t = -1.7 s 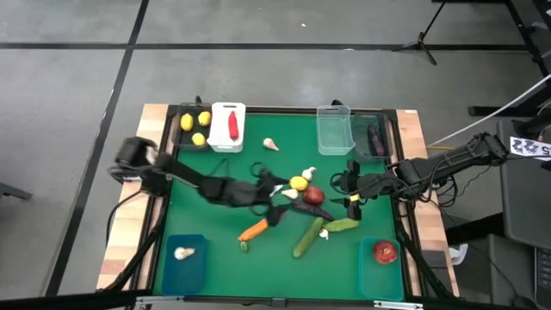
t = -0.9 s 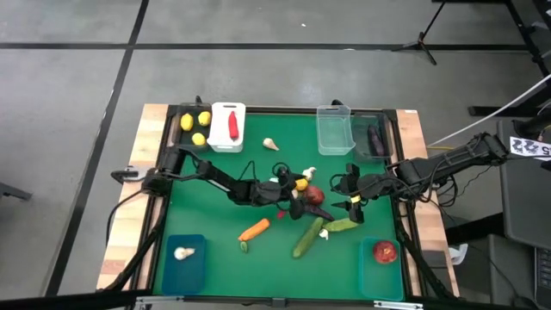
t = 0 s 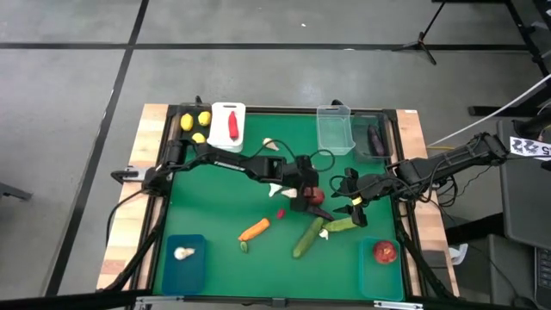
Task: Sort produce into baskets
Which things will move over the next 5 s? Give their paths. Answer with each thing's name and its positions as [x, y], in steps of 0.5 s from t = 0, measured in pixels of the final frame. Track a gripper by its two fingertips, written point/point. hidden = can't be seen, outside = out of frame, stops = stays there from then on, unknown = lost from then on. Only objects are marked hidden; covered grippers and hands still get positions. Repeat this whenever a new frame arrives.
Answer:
red pomegranate: [313, 195] [314, 195] [316, 195] [320, 194] [324, 193] [326, 192] [326, 192] [327, 192] [327, 192] [327, 192] [332, 186]
purple eggplant: [313, 210] [313, 210] [308, 213] [297, 222] [295, 227] stops
robot's left gripper: [317, 176]/[315, 198] [321, 182]/[318, 203] [318, 187]/[315, 207] [312, 191]/[311, 204] [318, 187]/[319, 198] [316, 189]/[316, 205] [324, 176]/[326, 195] [332, 175]/[334, 193] [331, 181]/[335, 199] [326, 183]/[331, 200] [328, 185]/[332, 198]
robot's right gripper: [333, 211]/[332, 198] [333, 211]/[332, 198] [334, 212]/[332, 199] [333, 212]/[332, 199] [333, 211]/[332, 198] [334, 212]/[332, 200] [339, 206]/[337, 192] [351, 195]/[349, 182] stops

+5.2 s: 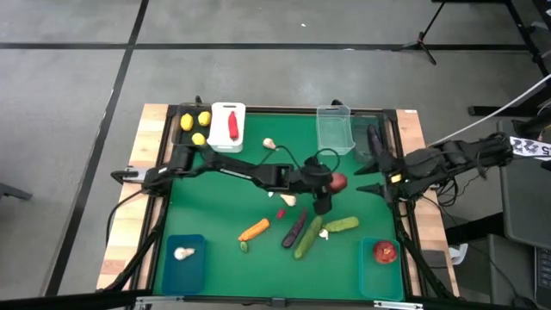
robot's left gripper: [335, 177]/[340, 192] [342, 166]/[346, 189] [341, 176]/[343, 199] [340, 175]/[343, 197] [338, 175]/[340, 197] [336, 167]/[339, 188] [336, 169]/[339, 190] stops
robot's right gripper: [356, 188]/[355, 175] [372, 172]/[369, 156] [355, 196]/[349, 179] [356, 192]/[350, 170] [348, 185]/[345, 157] [356, 191]/[349, 163] [339, 194]/[334, 167] [344, 188]/[340, 164] [346, 193]/[340, 169] [341, 195]/[335, 171] [339, 190]/[335, 174]

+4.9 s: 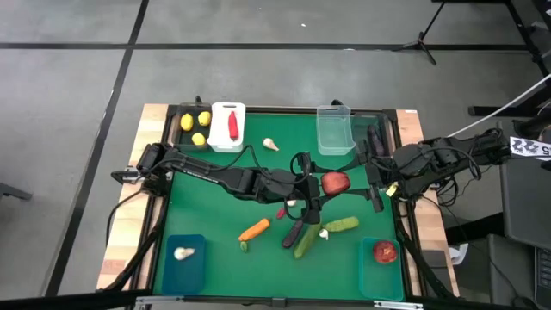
red pomegranate: [335, 183] [335, 184] [336, 184] [345, 182] [375, 204] [383, 256] [385, 266] [386, 274] [380, 283] stops
robot's left gripper: [336, 172]/[339, 193] [338, 177]/[339, 200] [333, 169]/[336, 196] [324, 167]/[329, 192] [304, 173]/[312, 195] [302, 179]/[310, 201] [302, 180]/[309, 203] [311, 188]/[316, 211] [336, 198]/[339, 221] [344, 208]/[347, 229] [341, 212]/[342, 232]
robot's right gripper: [339, 190]/[335, 173] [339, 191]/[336, 175] [339, 190]/[336, 173] [346, 187]/[343, 171] [380, 209]/[378, 196] [385, 268]/[380, 254] [386, 279]/[384, 264] [391, 280]/[389, 261] [390, 285]/[388, 264] [386, 283]/[384, 262] [385, 282]/[383, 261]

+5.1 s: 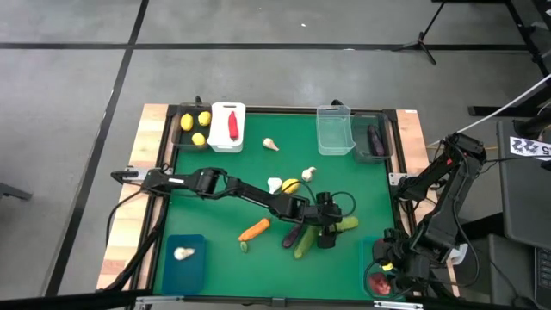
short light green cucumber: [341, 225] [342, 223] [343, 223] [342, 223] [343, 222] [350, 216] [355, 207] [355, 181] [355, 166] [338, 151] [287, 80]
robot's left gripper: [340, 212]/[342, 233] [337, 215]/[338, 231] [351, 207]/[351, 219] [345, 219]/[344, 232] [342, 216]/[342, 233] [342, 219]/[343, 228] [352, 200]/[354, 210] [347, 163]/[349, 174] [353, 172]/[353, 188] [335, 133]/[337, 150] [281, 71]/[285, 88]
robot's right gripper: [385, 281]/[383, 260] [385, 281]/[383, 260] [380, 260]/[378, 238] [379, 262]/[378, 239] [379, 264]/[377, 241] [377, 262]/[376, 239] [374, 240]/[376, 217] [365, 218]/[371, 195] [357, 195]/[368, 174] [372, 159]/[387, 137] [431, 124]/[431, 91]

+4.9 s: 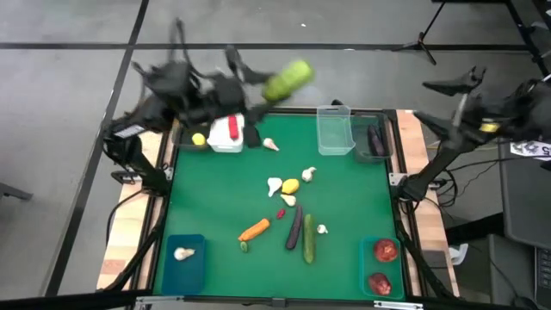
short light green cucumber: [288, 81] [287, 78] [285, 79] [266, 104] [255, 132] [259, 141] [263, 147] [266, 149] [269, 150] [307, 126] [332, 115]
robot's left gripper: [287, 79]/[291, 96] [291, 97]/[290, 112] [284, 78]/[285, 92] [272, 103]/[272, 117] [254, 134]/[254, 145] [264, 147]/[264, 157] [263, 147]/[263, 157] [269, 150]/[269, 160] [273, 155]/[272, 172] [264, 146]/[269, 162] [264, 148]/[269, 163]
robot's right gripper: [410, 118]/[419, 90] [416, 148]/[417, 115] [368, 169]/[370, 148] [312, 161]/[314, 146] [296, 150]/[299, 136] [272, 153]/[275, 132] [267, 157]/[268, 133] [262, 155]/[262, 139] [263, 151]/[263, 143] [311, 119]/[315, 112] [330, 117]/[336, 113]

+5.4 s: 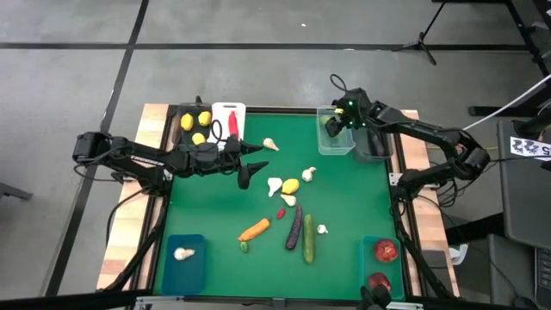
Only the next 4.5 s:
long green cucumber: [309, 239] [309, 239] [309, 239] [309, 239] [309, 239] [310, 237] [319, 226] [329, 189] [338, 143] [342, 139]
robot's left gripper: [264, 149]/[269, 163] [266, 158]/[269, 174] [306, 212]/[298, 231] [320, 238]/[305, 249] [318, 242]/[303, 250] [321, 238]/[307, 246] [321, 235]/[313, 241] [335, 175]/[332, 187] [343, 137]/[342, 152] [346, 129]/[346, 144]
robot's right gripper: [328, 121]/[338, 114] [322, 155]/[321, 143] [338, 174]/[335, 159] [337, 180]/[335, 166] [339, 182]/[337, 169] [339, 183]/[337, 169] [340, 183]/[337, 169] [366, 161]/[363, 144] [362, 153]/[363, 134] [356, 152]/[358, 125]

